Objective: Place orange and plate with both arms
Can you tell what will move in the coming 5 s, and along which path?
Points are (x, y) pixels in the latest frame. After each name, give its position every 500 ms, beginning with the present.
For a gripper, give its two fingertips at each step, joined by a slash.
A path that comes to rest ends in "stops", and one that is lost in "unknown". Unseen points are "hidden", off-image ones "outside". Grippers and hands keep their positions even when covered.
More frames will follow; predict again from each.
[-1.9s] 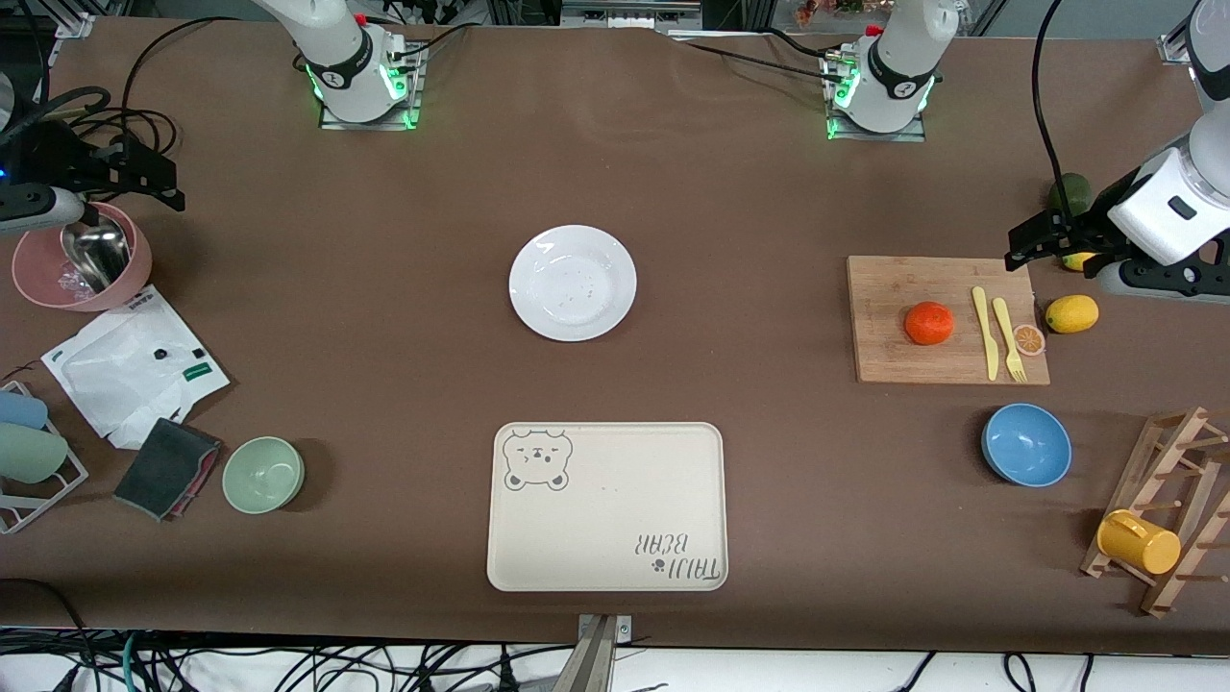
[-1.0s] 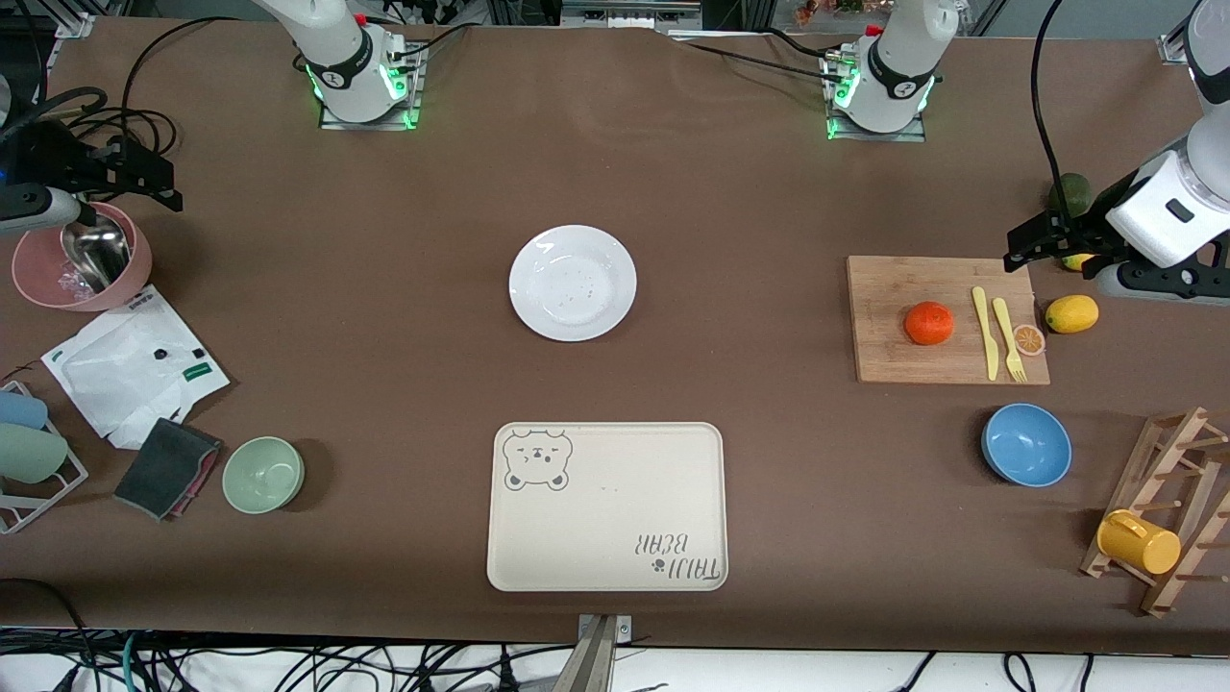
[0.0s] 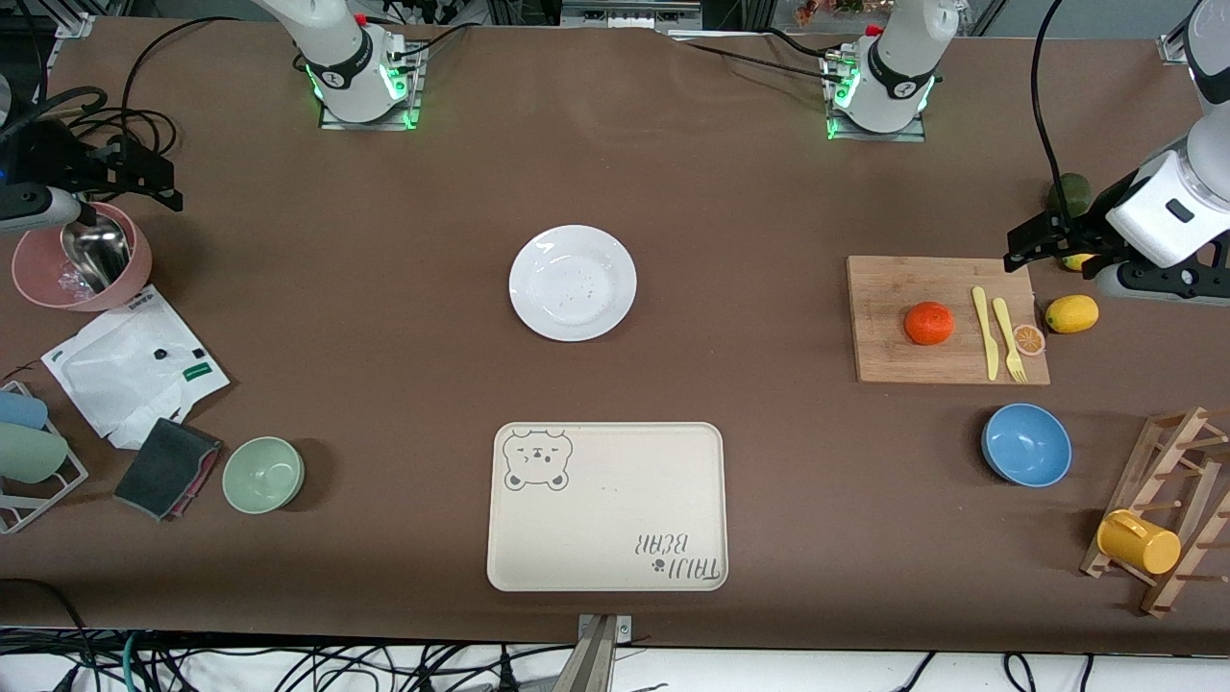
orange: (928, 323) (928, 323) (928, 323) (928, 323) (928, 323) (928, 323) (928, 325) (928, 328) (928, 331) (878, 319) (777, 293)
robot's left gripper: (1009, 264)/(1081, 271) (1009, 264)/(1081, 271) (1020, 264)/(1091, 269) (998, 302)/(1063, 306) (955, 323)/(1010, 325) (930, 315)/(983, 319) (914, 323)/(964, 327) (906, 319)/(955, 320) (910, 323)/(950, 324) (874, 327)/(917, 326) (755, 292)/(799, 285)

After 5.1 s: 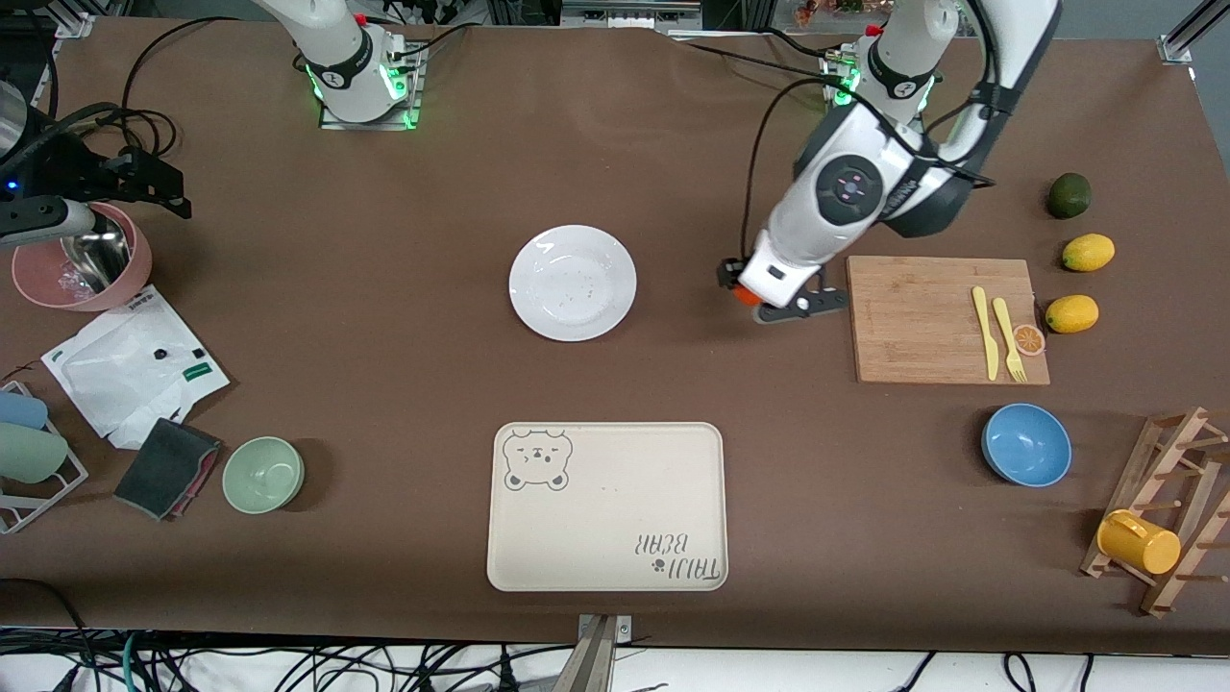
orange: (751, 286) (667, 268) (588, 253) (582, 263) stops
robot's left gripper: (731, 281)/(774, 274) (624, 254)/(664, 237) (573, 254)/(608, 235) (563, 262)/(598, 244) (565, 284)/(606, 261) (659, 292)/(711, 276) (755, 323)/(815, 326) (867, 303)/(939, 312) (974, 271)/(1047, 277) (989, 259)/(1061, 267) (989, 259)/(1063, 266)
robot's right gripper: (108, 226)/(185, 212) (110, 227)/(187, 213) (114, 228)/(190, 214) (116, 228)/(191, 215) (117, 230)/(193, 216) (125, 241)/(200, 226) (141, 248)/(213, 233) (225, 260)/(285, 240) (292, 273)/(339, 259) (347, 277)/(384, 266) (392, 277)/(419, 264)

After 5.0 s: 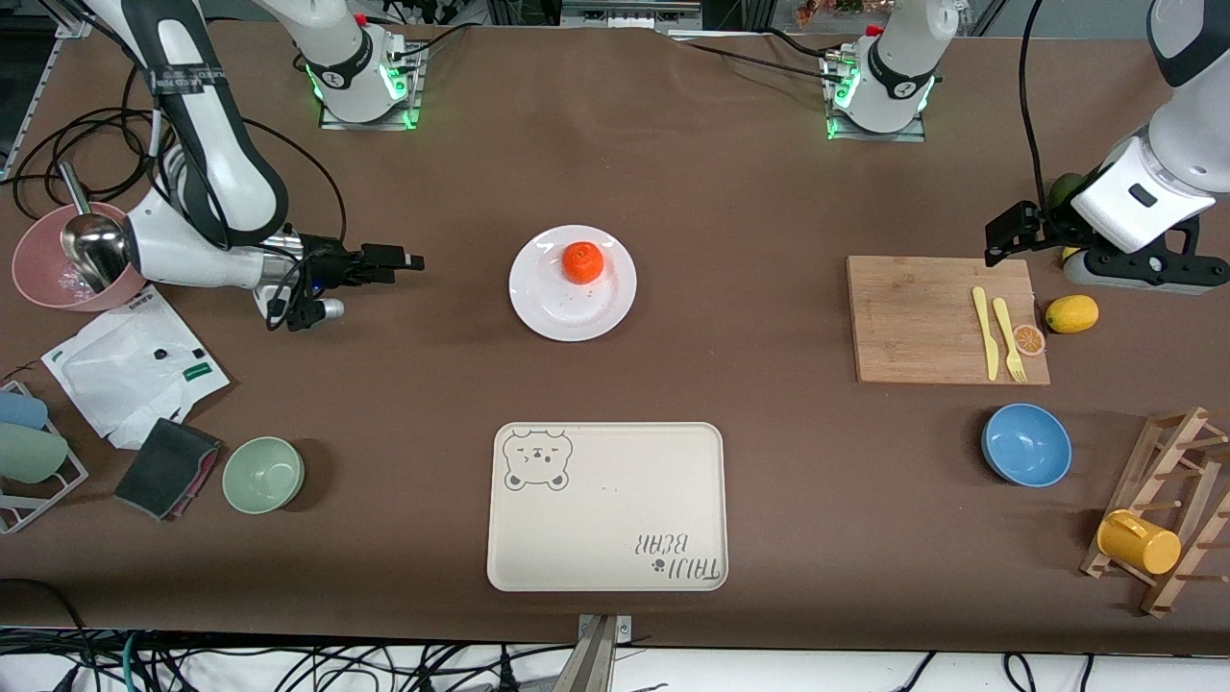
orange: (582, 261) (582, 261) (582, 261) (582, 261) (582, 261) (582, 261) (582, 261) (583, 262) (587, 263) (592, 269) (596, 283)
robot's right gripper: (395, 276)/(422, 264) (432, 277)/(459, 266) (448, 278)/(474, 268) (456, 285)/(480, 277) (479, 285)/(505, 279) (497, 283)/(524, 277) (511, 280)/(535, 276) (520, 281)/(539, 277) (528, 281)/(536, 279) (533, 282)/(536, 281) (536, 294)/(538, 294)

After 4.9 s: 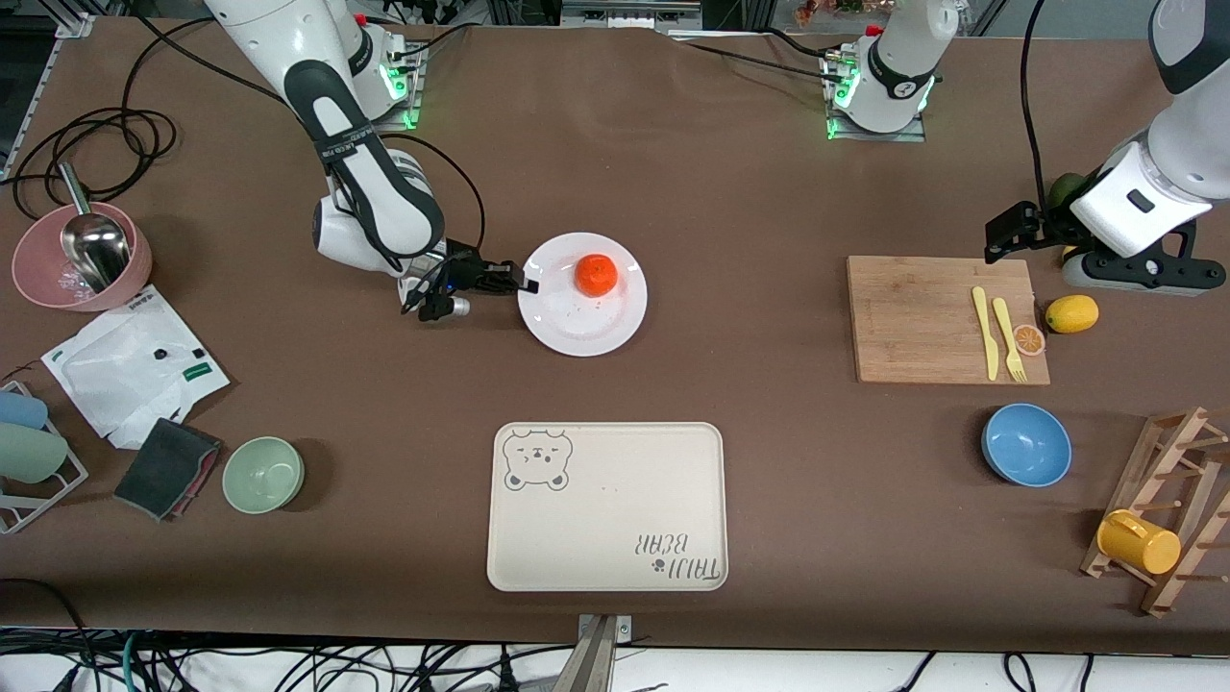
orange: (596, 275) (598, 313) (611, 355) (611, 406) (620, 446) (624, 465) (624, 468) (627, 473) stops
white plate: (582, 294) (583, 334) (592, 376) (594, 429) (604, 469) (608, 488) (608, 490) (609, 494) stops
robot's right gripper: (536, 289)/(538, 288) (533, 321)/(536, 321) (541, 363)/(543, 362) (538, 431)/(539, 430) (553, 469)/(555, 469) (561, 477)/(562, 477) (558, 479)/(560, 478) (558, 482)/(561, 482) (558, 484)/(567, 482) (522, 487)/(551, 477) (477, 483)/(516, 464)

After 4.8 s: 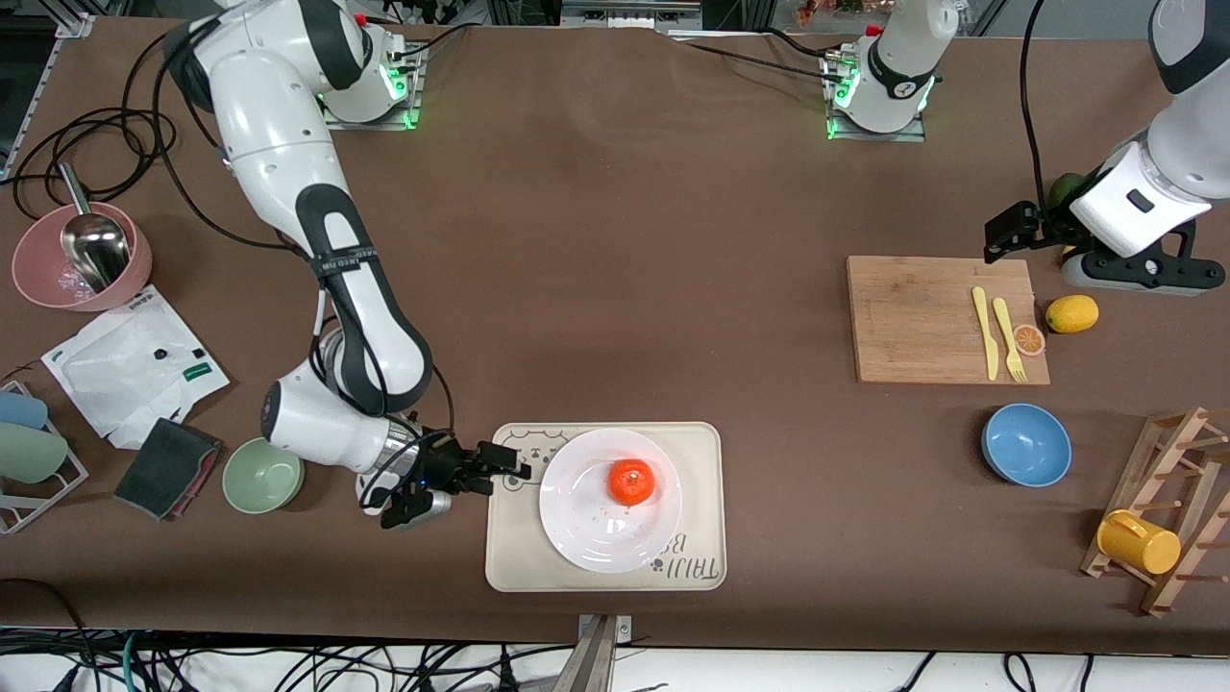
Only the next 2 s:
robot's right gripper: (495, 489)/(530, 473) (413, 459)/(461, 437) (285, 370)/(344, 347) (175, 283)/(247, 267) (156, 277)/(230, 262)

